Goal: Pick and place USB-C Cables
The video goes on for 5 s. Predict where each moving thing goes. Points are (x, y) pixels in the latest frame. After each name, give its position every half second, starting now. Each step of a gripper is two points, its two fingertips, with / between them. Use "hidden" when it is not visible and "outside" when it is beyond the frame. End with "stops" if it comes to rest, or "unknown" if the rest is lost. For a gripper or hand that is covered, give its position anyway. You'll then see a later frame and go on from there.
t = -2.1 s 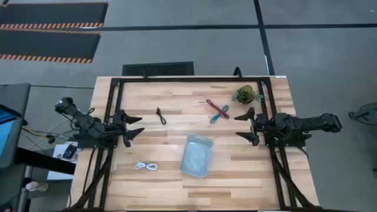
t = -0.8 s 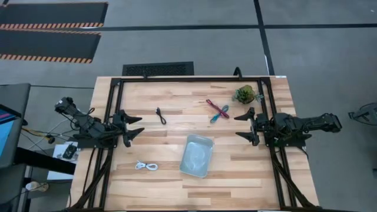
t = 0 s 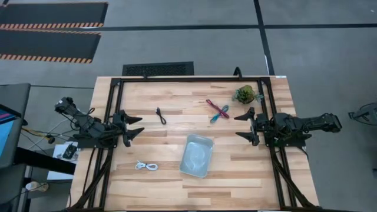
robot's left gripper: (142, 119)/(144, 128) (143, 121)/(143, 126) (141, 117)/(142, 120) (141, 117)/(142, 120) (140, 116)/(141, 118) (140, 115)/(141, 116) (131, 102)/(130, 106) (126, 97)/(128, 102) stops
robot's right gripper: (235, 133)/(234, 119) (236, 132)/(234, 119) (238, 128)/(234, 119) (237, 120)/(235, 115) (236, 115)/(237, 110) (235, 116)/(236, 111) (246, 95)/(247, 88) (225, 96)/(237, 89) (217, 106)/(226, 98) (216, 112)/(223, 104) (219, 108)/(220, 107)

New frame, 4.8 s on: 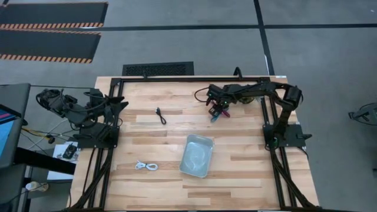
red coiled cable: (218, 109) (219, 107) (220, 98) (222, 93) (210, 98) (192, 103) (184, 110) (181, 114) (178, 118) (176, 122) (176, 125)
robot's left gripper: (125, 98)/(129, 103) (125, 97)/(129, 102) (125, 97)/(129, 102) (128, 97)/(133, 104) (131, 97)/(138, 105) (149, 108)/(152, 120) (166, 107)/(168, 120) (169, 108)/(171, 121) (163, 111)/(163, 122) (171, 115)/(170, 126) (175, 117)/(174, 128)
robot's right gripper: (217, 110)/(221, 105) (218, 107)/(219, 106) (217, 97)/(217, 96) (222, 91)/(223, 91) (208, 100)/(208, 99) (188, 105)/(189, 105) (183, 112)/(183, 111) (184, 121)/(184, 120) (179, 120)/(179, 120) (174, 124)/(174, 123) (174, 127)/(174, 126)

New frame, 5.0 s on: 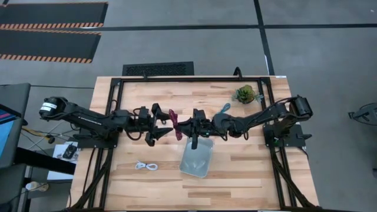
red coiled cable: (176, 125) (176, 125) (176, 125) (176, 125) (175, 125) (172, 125) (169, 125) (170, 129) (176, 138) (189, 146) (193, 151)
robot's left gripper: (175, 117)/(174, 128) (176, 117)/(175, 128) (181, 117)/(180, 129) (181, 121)/(181, 125) (181, 121)/(181, 121) (180, 119)/(180, 119) (173, 117)/(173, 117) (172, 125)/(172, 125) (181, 134)/(181, 134) (195, 143)/(195, 143) (200, 148)/(200, 148)
robot's right gripper: (174, 127)/(174, 126) (174, 127)/(174, 126) (174, 127)/(174, 126) (174, 128)/(174, 127) (174, 128)/(175, 124) (175, 132)/(177, 125) (189, 130)/(191, 123) (213, 127)/(217, 122) (218, 129)/(222, 123) stops

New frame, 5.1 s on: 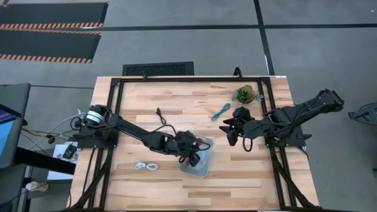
red coiled cable: (194, 151) (195, 154) (198, 159) stops
robot's left gripper: (199, 149)/(199, 149) (199, 151)/(199, 151) (199, 150)/(200, 153) (199, 148)/(203, 155) (183, 124)/(188, 133) (152, 104)/(158, 112) (151, 112)/(157, 119) stops
robot's right gripper: (219, 127)/(224, 122) (219, 127)/(224, 122) (219, 127)/(224, 122) (219, 127)/(224, 122) (220, 127)/(224, 122) (220, 127)/(225, 122) (215, 124)/(219, 118) (201, 116)/(206, 111) (197, 107)/(203, 102) (213, 106)/(217, 100) (220, 115)/(221, 106)

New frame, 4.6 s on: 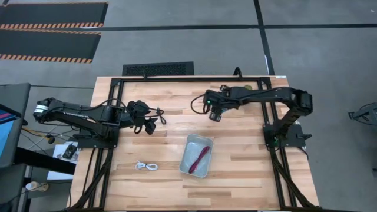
teal coiled cable: (221, 112) (221, 112) (221, 113) (221, 113) (222, 109) (223, 104) (231, 95) (237, 91) (235, 94) (215, 99) (189, 109)
robot's left gripper: (151, 112)/(157, 118) (151, 112)/(157, 118) (151, 112)/(157, 118) (151, 111)/(157, 117) (151, 111)/(157, 117) (155, 110)/(161, 116) (160, 108)/(165, 115) (161, 108)/(166, 115) (166, 106)/(170, 114) (169, 102)/(173, 111) (169, 102)/(173, 110)
robot's right gripper: (216, 108)/(219, 101) (220, 116)/(220, 106) (221, 119)/(220, 110) (220, 118)/(220, 114) (219, 115)/(219, 115) (216, 104)/(216, 104) (224, 91)/(224, 91) (240, 92)/(240, 92) (238, 93)/(238, 93) (214, 100)/(214, 100) (186, 112)/(186, 112)

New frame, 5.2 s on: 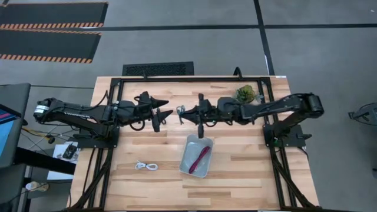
teal coiled cable: (180, 114) (180, 114) (180, 114) (180, 115) (180, 115) (181, 116) (180, 117) (180, 126) (188, 142) (194, 149) (193, 152)
robot's left gripper: (169, 102)/(173, 110) (174, 102)/(176, 112) (180, 104)/(182, 114) (181, 106)/(182, 115) (181, 109)/(182, 111) (182, 111)/(182, 111) (181, 110)/(181, 111) (179, 119)/(179, 119) (190, 137)/(190, 137) (202, 146)/(202, 146) (200, 148)/(200, 148)
robot's right gripper: (179, 115)/(180, 115) (179, 115)/(179, 115) (179, 116)/(179, 115) (179, 116)/(179, 116) (179, 117)/(179, 116) (179, 120)/(179, 115) (186, 122)/(187, 113) (211, 116)/(213, 109) (219, 111)/(221, 105) stops

